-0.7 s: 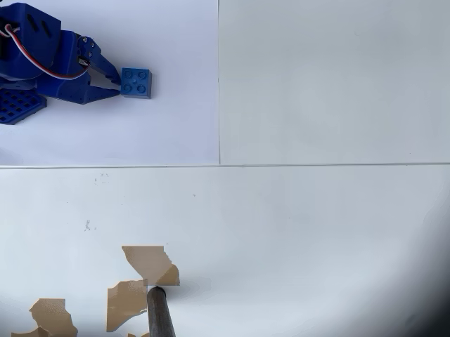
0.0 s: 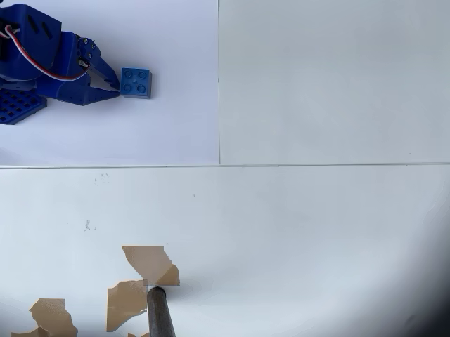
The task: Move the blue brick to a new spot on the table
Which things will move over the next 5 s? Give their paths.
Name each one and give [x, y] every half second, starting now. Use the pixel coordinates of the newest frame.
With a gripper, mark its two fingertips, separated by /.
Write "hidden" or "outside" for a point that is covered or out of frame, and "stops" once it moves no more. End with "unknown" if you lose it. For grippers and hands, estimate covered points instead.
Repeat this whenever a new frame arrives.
blue brick: [136, 83] [136, 83] [136, 83] [136, 83] [136, 83] [135, 85] [153, 93] [215, 87] [269, 72] [279, 67] [279, 67]
gripper: [119, 92]/[119, 92] [119, 92]/[119, 92] [119, 95]/[119, 95] [114, 86]/[118, 73] [127, 97]/[136, 45] [130, 104]/[136, 71] [129, 98]/[133, 81] [201, 101]/[209, 83] [267, 70]/[275, 53] [270, 83]/[288, 50] [200, 43]/[212, 13]

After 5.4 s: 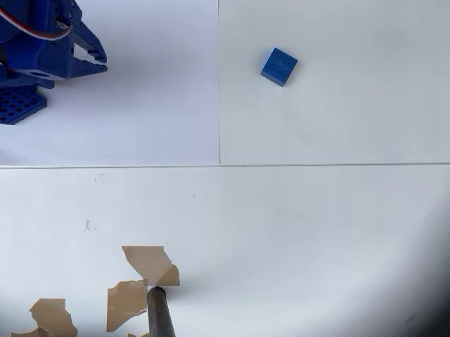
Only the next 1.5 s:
gripper: [106, 64]/[106, 63] [115, 84]/[115, 84] [117, 91]/[117, 91] [119, 90]/[120, 89]

